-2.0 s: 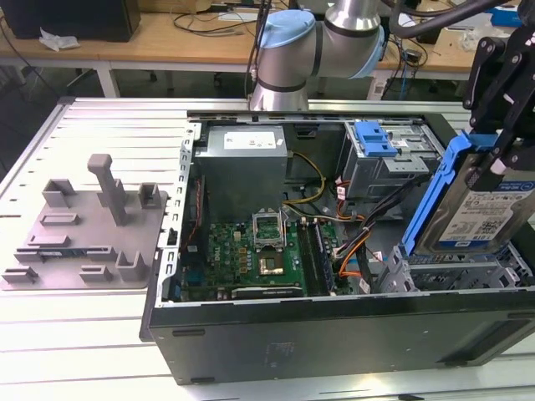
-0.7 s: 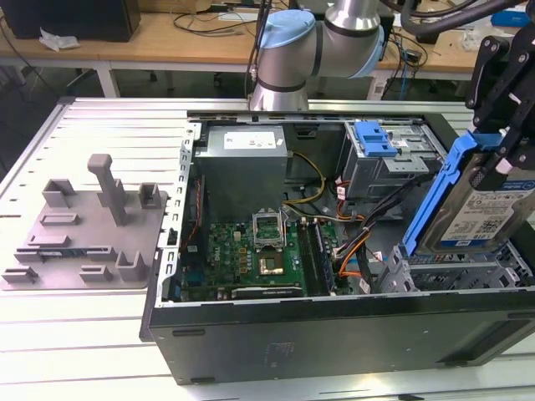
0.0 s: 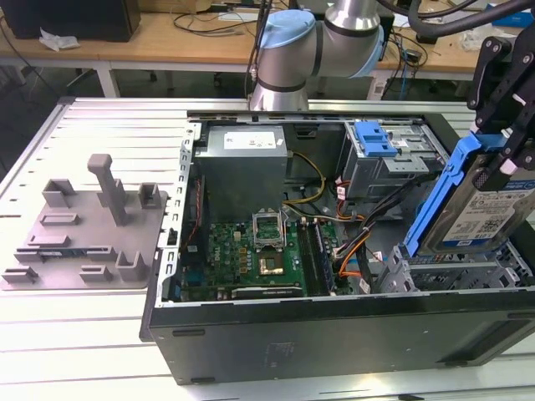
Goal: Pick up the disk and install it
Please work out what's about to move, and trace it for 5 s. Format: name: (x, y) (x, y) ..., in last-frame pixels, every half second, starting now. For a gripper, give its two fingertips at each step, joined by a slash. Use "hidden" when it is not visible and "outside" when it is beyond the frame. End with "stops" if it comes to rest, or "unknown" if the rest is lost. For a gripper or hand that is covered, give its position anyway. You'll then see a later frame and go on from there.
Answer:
hard disk in blue caddy: (488, 196) (488, 197) (487, 197) (486, 198) (485, 199) (484, 200) (483, 201) (483, 202) (482, 204) (479, 208) (477, 212)
gripper: (469, 165)/(485, 185) (469, 165)/(485, 185) (468, 165)/(483, 185) (467, 165)/(482, 185) (467, 166)/(481, 186) (466, 167)/(481, 187) (466, 169)/(479, 189) (465, 170)/(479, 190) (464, 172)/(478, 192) (462, 176)/(475, 196) (459, 179)/(472, 200)

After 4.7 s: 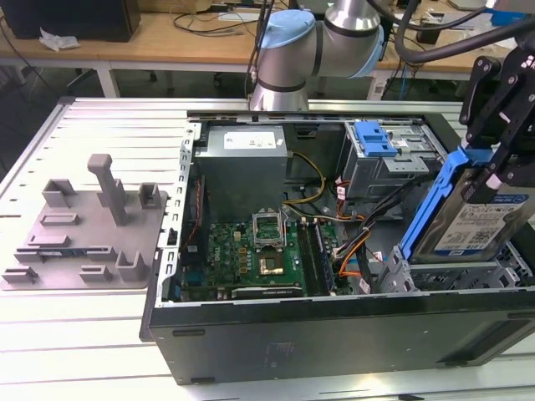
hard disk in blue caddy: (478, 210) (476, 214) (473, 219) (471, 224) (468, 228) (466, 233) (446, 265) (434, 284) stops
gripper: (461, 177)/(474, 198) (458, 181)/(471, 201) (455, 186)/(468, 207) (452, 192)/(464, 213) (449, 197)/(460, 217) (446, 202)/(457, 222) (443, 206)/(455, 226) (441, 201)/(458, 231) stops

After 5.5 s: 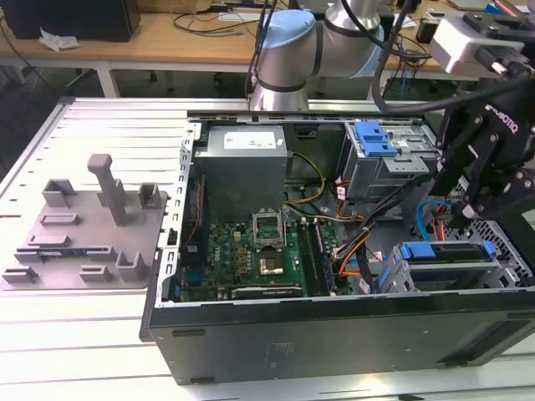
gripper: (438, 194)/(453, 223) (434, 189)/(450, 216) (454, 185)/(472, 211) (462, 182)/(481, 206) (460, 174)/(478, 195) (469, 167)/(488, 188) (482, 172)/(503, 192) (476, 177)/(494, 197) (467, 172)/(484, 190) (461, 166)/(476, 179) (459, 171)/(472, 181)

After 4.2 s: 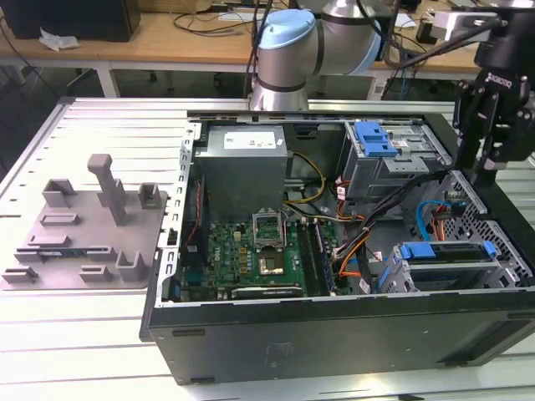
gripper: (464, 169)/(482, 186) (459, 168)/(472, 179) (459, 172)/(473, 183) (460, 178)/(474, 187) (455, 182)/(469, 191) (456, 184)/(470, 192) (459, 184)/(472, 192) (456, 185)/(469, 192) (456, 189)/(469, 195) (454, 189)/(466, 195) (451, 188)/(461, 193)

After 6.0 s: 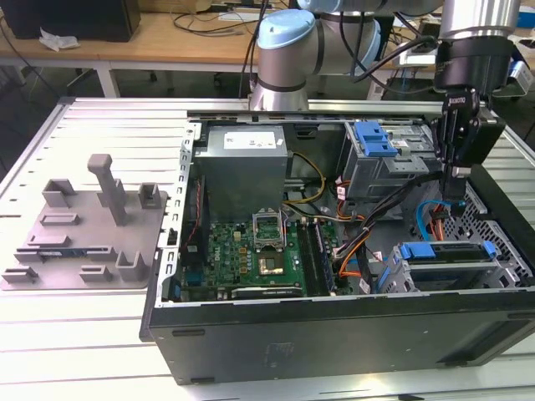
black SATA cable connector: (456, 203) (457, 205) (458, 208) (460, 210) (461, 213) (462, 218) (463, 225) (466, 226) stops
gripper: (452, 193)/(455, 195) (452, 194)/(455, 195) (457, 195)/(460, 196) (463, 204)/(466, 205) (465, 211)/(468, 213) (465, 213)/(467, 215) (464, 220)/(467, 223) (467, 227)/(470, 229) (472, 224)/(475, 227) (470, 223)/(473, 225) (469, 229)/(472, 231)

